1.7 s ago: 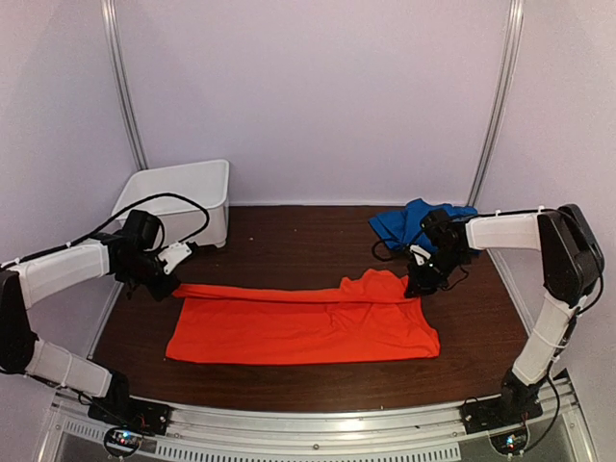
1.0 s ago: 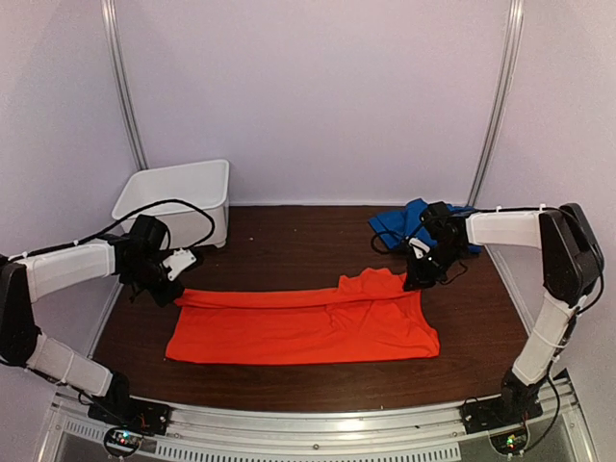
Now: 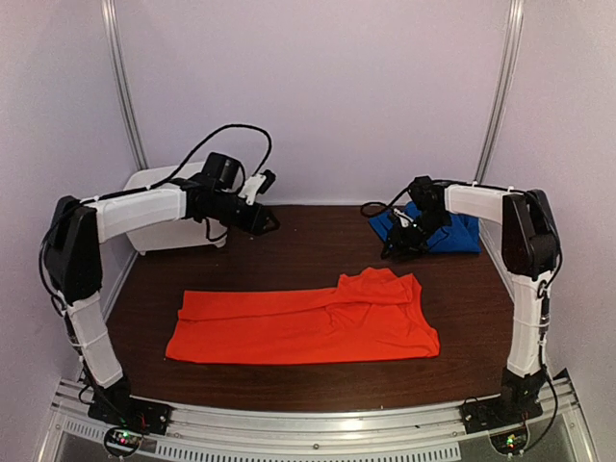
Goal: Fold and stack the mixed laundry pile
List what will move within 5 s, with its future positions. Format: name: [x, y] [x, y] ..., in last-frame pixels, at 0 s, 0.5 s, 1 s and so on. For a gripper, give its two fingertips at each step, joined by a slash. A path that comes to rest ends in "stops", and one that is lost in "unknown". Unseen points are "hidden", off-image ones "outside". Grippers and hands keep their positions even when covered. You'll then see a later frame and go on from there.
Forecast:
robot's left gripper: [268, 224]/[279, 228] [326, 276]/[336, 277] [340, 280]/[349, 279] [343, 280]/[348, 279] [345, 270]/[346, 270] [361, 294]/[362, 294] [351, 316]/[352, 316] [348, 324]/[349, 325] [316, 296]/[321, 305] [225, 278]/[234, 279] [188, 284]/[201, 282]
robot's right gripper: [384, 258]/[396, 261] [387, 264]/[399, 267] [384, 266]/[393, 270] [387, 269]/[387, 269] [390, 255]/[391, 255] [405, 278]/[405, 278] [407, 301]/[407, 301] [406, 329]/[407, 330] [409, 289]/[420, 296] [409, 268]/[419, 274] [407, 275]/[416, 280]

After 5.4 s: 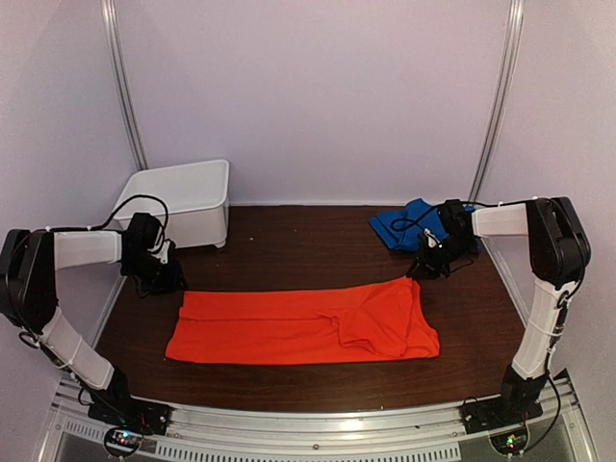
red T-shirt: [308, 325] [308, 325] [308, 323] [306, 316] [303, 314] [296, 313] [289, 313] [272, 309] [271, 312] [273, 314] [306, 324]
robot's left gripper: [175, 291]/[187, 288] [183, 299]/[195, 296] [190, 292]/[190, 292] [182, 282]/[185, 281] [182, 284]/[186, 283] [233, 262]/[241, 264] [229, 299]/[236, 300] [210, 333]/[218, 333] [222, 322]/[229, 323] [236, 359]/[243, 364] [319, 363]/[327, 369]
robot's right gripper: [408, 275]/[411, 277] [409, 276]/[409, 277] [409, 277]/[410, 277] [417, 272]/[418, 272] [414, 268]/[416, 270] [397, 264]/[407, 269] [377, 314]/[388, 318] [335, 251]/[346, 252] [351, 241]/[362, 243] [350, 252]/[361, 255] [359, 247]/[370, 251]

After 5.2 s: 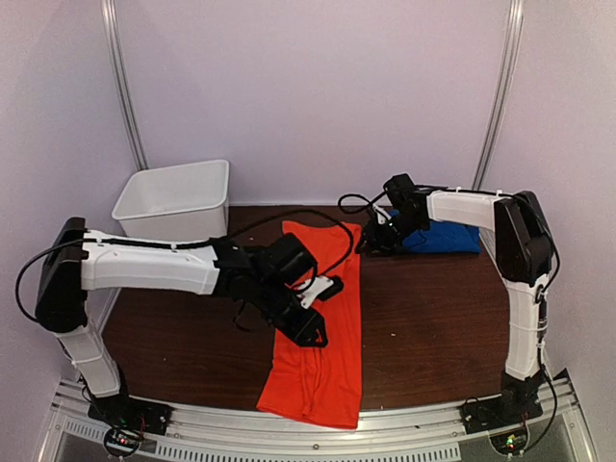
red T-shirt: [317, 327] [315, 322] [312, 311] [313, 303] [313, 303] [313, 303] [313, 303] [313, 306] [313, 302] [315, 280] [315, 269]
robot's left gripper: [315, 336]/[324, 341] [288, 302]/[296, 303] [279, 274]/[286, 273] [247, 277]/[257, 276] [230, 365]/[240, 366] [244, 376]/[254, 376] [256, 379]/[265, 379] [257, 389]/[257, 389] [270, 363]/[270, 363] [281, 284]/[282, 284] [282, 266]/[282, 265]
robot's right gripper: [356, 252]/[366, 255] [342, 270]/[350, 272] [342, 246]/[349, 248] [350, 235]/[361, 241] [350, 360]/[365, 363] [344, 378]/[359, 382] [338, 385]/[349, 388] [356, 398]/[356, 399] [353, 355]/[353, 355] [352, 281]/[352, 281] [351, 260]/[352, 261]

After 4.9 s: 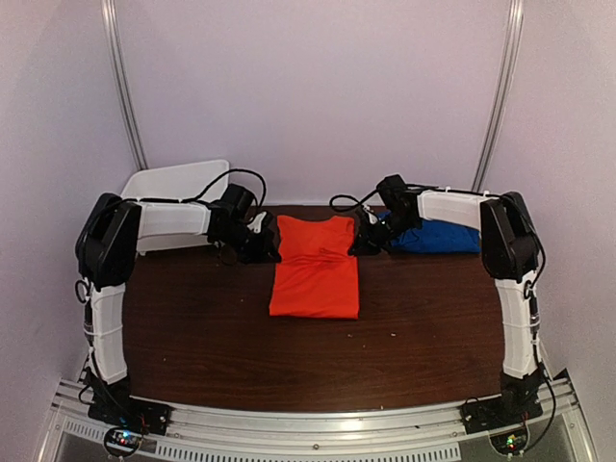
red T-shirt: [315, 269] [315, 269] [315, 269] [315, 268] [316, 266] [316, 260] [317, 271] [320, 279] [324, 285] [323, 279] [324, 303]
robot's left gripper: [280, 261]/[281, 261] [269, 270]/[274, 268] [257, 282]/[266, 279] [266, 317]/[276, 314] [275, 310]/[275, 310] [274, 296]/[274, 296] [277, 295]/[278, 295] [265, 320]/[266, 320] [278, 262]/[278, 262] [279, 264]/[279, 264] [283, 289]/[284, 289]
robot's right gripper: [350, 255]/[350, 255] [348, 254]/[360, 261] [367, 293]/[380, 300] [349, 309]/[361, 317] [351, 310]/[351, 310] [358, 300]/[358, 300] [355, 285]/[356, 285] [367, 318]/[367, 318] [366, 263]/[366, 264] [350, 249]/[351, 250] [355, 296]/[355, 296]

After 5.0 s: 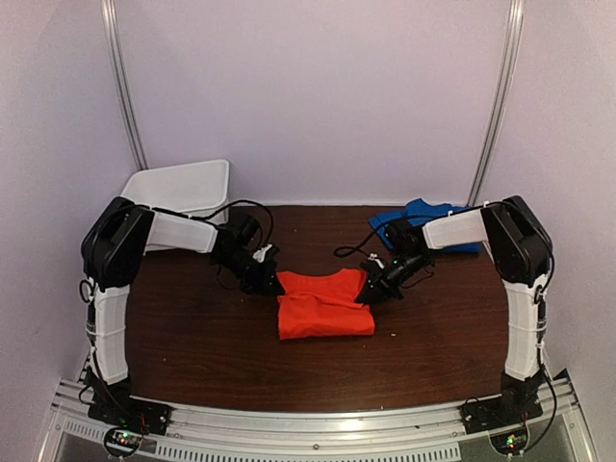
red T-shirt: [324, 305] [318, 330] [317, 328] [317, 328] [317, 328] [317, 328] [317, 327] [319, 321] [321, 313] [323, 307] [328, 301]
robot's left gripper: [283, 294]/[283, 294] [272, 299]/[272, 299] [254, 298]/[264, 292] [260, 296]/[270, 292] [261, 302]/[272, 298] [265, 303]/[276, 299] [271, 298]/[276, 296] [276, 286]/[276, 286] [276, 283]/[276, 283] [279, 274]/[279, 273] [279, 268]/[288, 267]
robot's right gripper: [357, 304]/[357, 305] [359, 304]/[359, 305] [365, 271]/[375, 281] [352, 287]/[363, 293] [337, 293]/[349, 297] [343, 305]/[356, 308] [344, 296]/[346, 296] [359, 283]/[360, 283] [357, 283]/[357, 283] [360, 269]/[360, 269] [365, 268]/[371, 272]

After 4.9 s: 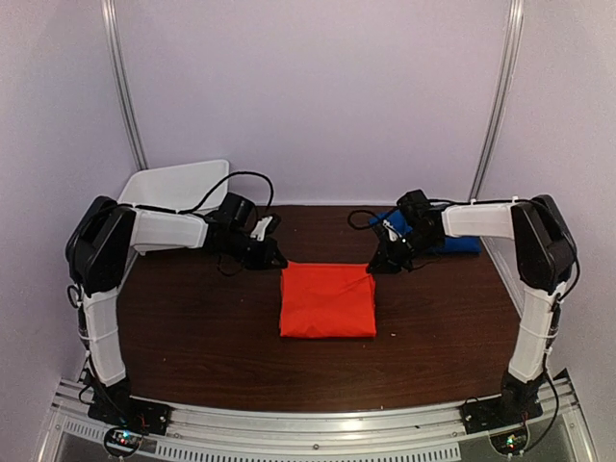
robot's left gripper: [284, 265]/[286, 265] [248, 199]/[276, 201] [310, 276]/[333, 271] [304, 281]/[324, 270] [282, 248]/[306, 251] [352, 293]/[359, 311] [365, 309]/[367, 319] [359, 314]/[362, 328] [361, 311]/[363, 326] [366, 331]/[367, 332] [375, 319]/[375, 320]
robot's right gripper: [368, 271]/[369, 272] [376, 205]/[400, 216] [332, 247]/[346, 269] [346, 260]/[356, 281] [368, 253]/[379, 266] [375, 289]/[387, 303] [376, 291]/[387, 306] [377, 294]/[388, 307] [378, 293]/[389, 307] [376, 294]/[389, 312] [362, 289]/[374, 312]

